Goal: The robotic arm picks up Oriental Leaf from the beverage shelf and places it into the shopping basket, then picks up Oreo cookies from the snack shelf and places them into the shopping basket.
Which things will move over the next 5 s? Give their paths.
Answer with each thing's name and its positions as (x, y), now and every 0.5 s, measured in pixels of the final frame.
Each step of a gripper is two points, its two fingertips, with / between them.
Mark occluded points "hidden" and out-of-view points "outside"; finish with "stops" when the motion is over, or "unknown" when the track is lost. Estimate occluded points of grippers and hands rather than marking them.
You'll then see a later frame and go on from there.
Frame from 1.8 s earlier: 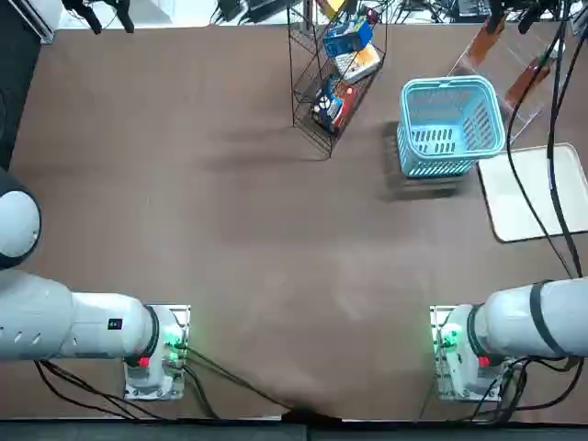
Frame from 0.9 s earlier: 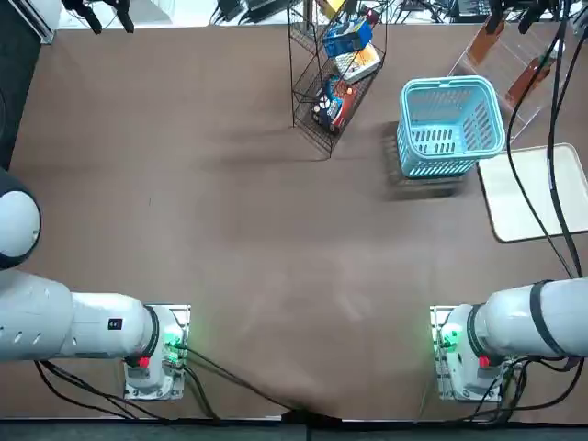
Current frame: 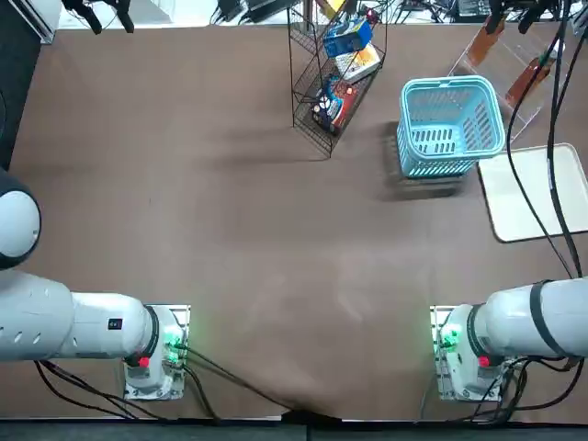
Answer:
right gripper: (491, 33)/(522, 32) (498, 35)/(530, 30) (528, 34)/(554, 25) (558, 32)/(578, 20) (567, 28)/(582, 18) (558, 36)/(574, 27) (550, 48)/(567, 39) (543, 60)/(559, 50) (540, 64)/(555, 55) (537, 67)/(551, 59) (534, 70)/(548, 62)

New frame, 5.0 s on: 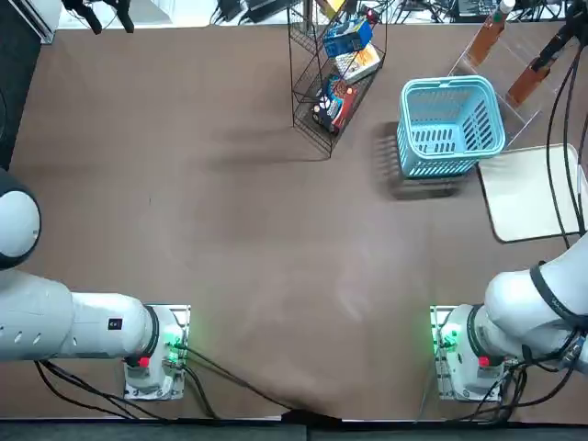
amber tea bottle with white cap: (532, 77) (533, 76) (535, 74) (535, 71) (533, 62) (531, 54) (514, 60) (490, 74) (475, 92) (463, 112) (454, 130)
right gripper: (534, 70)/(548, 62) (536, 68)/(548, 61) (538, 66)/(549, 60) (539, 61)/(550, 56) (537, 50)/(550, 47) (534, 39)/(550, 37) (516, 45)/(533, 43) (490, 60)/(507, 58) (474, 80)/(491, 78) (463, 103)/(478, 101) (453, 121)/(469, 120)

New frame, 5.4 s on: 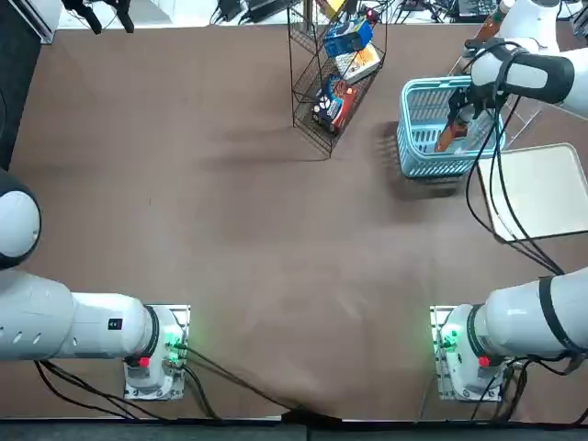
right gripper: (450, 121)/(476, 118) (460, 99)/(486, 96) (462, 80)/(488, 76) (463, 61)/(490, 56) (460, 47)/(485, 40) (450, 41)/(469, 31) (443, 40)/(458, 24) (433, 47)/(444, 27) (421, 54)/(432, 32) (416, 57)/(427, 34) (400, 56)/(412, 35)

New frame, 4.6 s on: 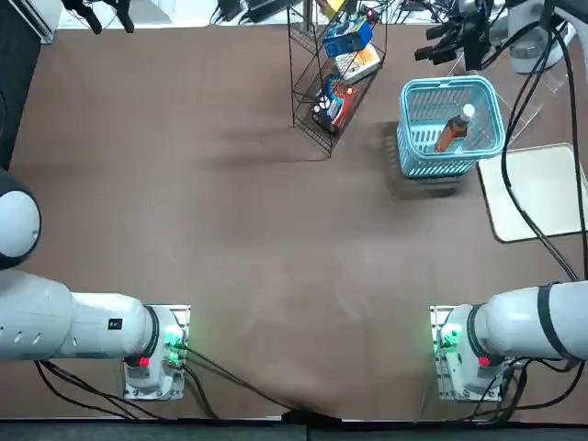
right gripper: (415, 56)/(426, 34) (397, 56)/(409, 35) (380, 48)/(392, 27) (367, 44)/(380, 22) (356, 43)/(370, 19) (352, 41)/(365, 17) (350, 40)/(362, 17) (349, 40)/(360, 18) (349, 38)/(358, 21) stops

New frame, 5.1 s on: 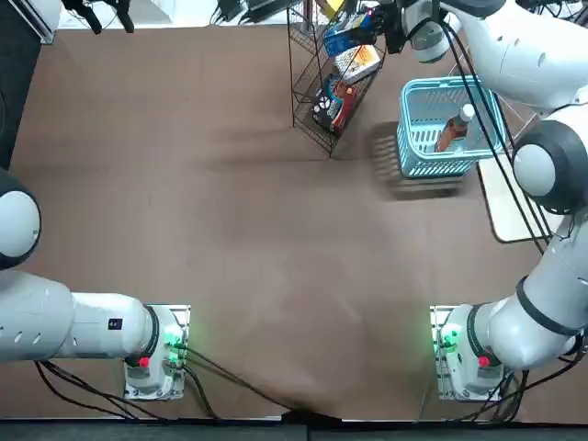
blue Oreo cookie box: (349, 34) (350, 25) (350, 16) (356, 11) (365, 10) (384, 17) (403, 25) (422, 33) (453, 42) (474, 51) (465, 66)
right gripper: (350, 36)/(356, 24) (351, 27)/(357, 15) (351, 18)/(358, 6) (359, 15)/(365, 3) (370, 14)/(376, 2) (388, 18)/(394, 6) (407, 25)/(412, 13) (426, 33)/(429, 20) (458, 38)/(461, 27) (475, 40)/(486, 37) (463, 51)/(483, 49)

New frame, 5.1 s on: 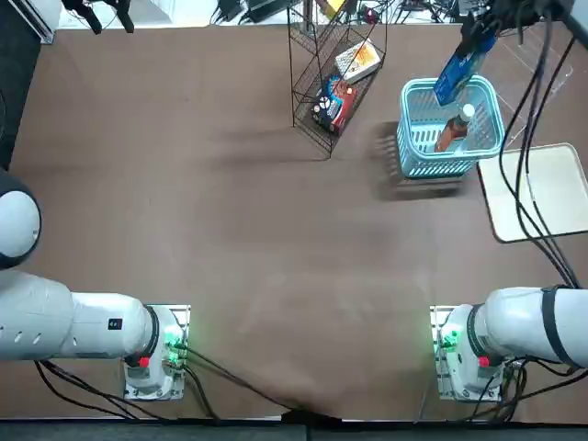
blue Oreo cookie box: (464, 69) (461, 80) (451, 97) (442, 110) (433, 122) stops
right gripper: (461, 53)/(482, 51) (454, 65)/(477, 64) (445, 84)/(468, 84) (435, 99)/(457, 99) (425, 114)/(446, 114) (419, 118)/(445, 118) (417, 113)/(448, 113) (423, 99)/(453, 99) (438, 83)/(466, 81) (455, 68)/(486, 65) (473, 54)/(505, 49)

